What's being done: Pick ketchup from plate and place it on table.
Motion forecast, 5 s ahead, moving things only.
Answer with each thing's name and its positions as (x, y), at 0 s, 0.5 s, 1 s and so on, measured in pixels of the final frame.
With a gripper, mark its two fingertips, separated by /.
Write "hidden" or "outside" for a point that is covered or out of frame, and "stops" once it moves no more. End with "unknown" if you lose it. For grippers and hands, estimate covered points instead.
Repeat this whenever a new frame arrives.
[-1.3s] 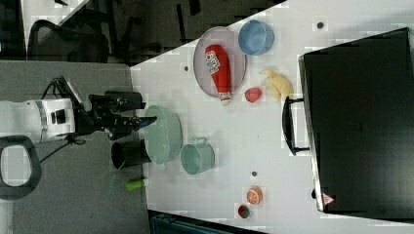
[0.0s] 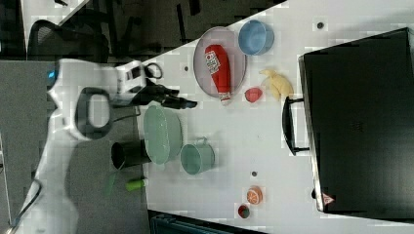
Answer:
red ketchup bottle: (219, 71) (219, 71) (219, 71) (218, 69) (217, 68) (215, 66) (198, 63) (182, 68) (194, 95) (209, 113) (226, 125)
black robot gripper: (197, 104)/(179, 92) (207, 85)/(192, 78) (214, 72)/(200, 67) (219, 71)/(206, 67) (225, 71)/(211, 67) (228, 70)/(214, 67) (211, 67)/(197, 64) (197, 72)/(180, 70) (208, 100)/(190, 96) (215, 117)/(197, 111) (219, 123)/(200, 115)

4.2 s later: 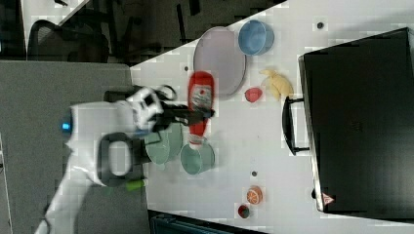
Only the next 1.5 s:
red ketchup bottle: (200, 107) (217, 119) (234, 131) (252, 142)
black robot gripper: (213, 113)/(195, 109) (217, 120)/(198, 113) (220, 127)/(201, 117) (224, 134)/(204, 121)

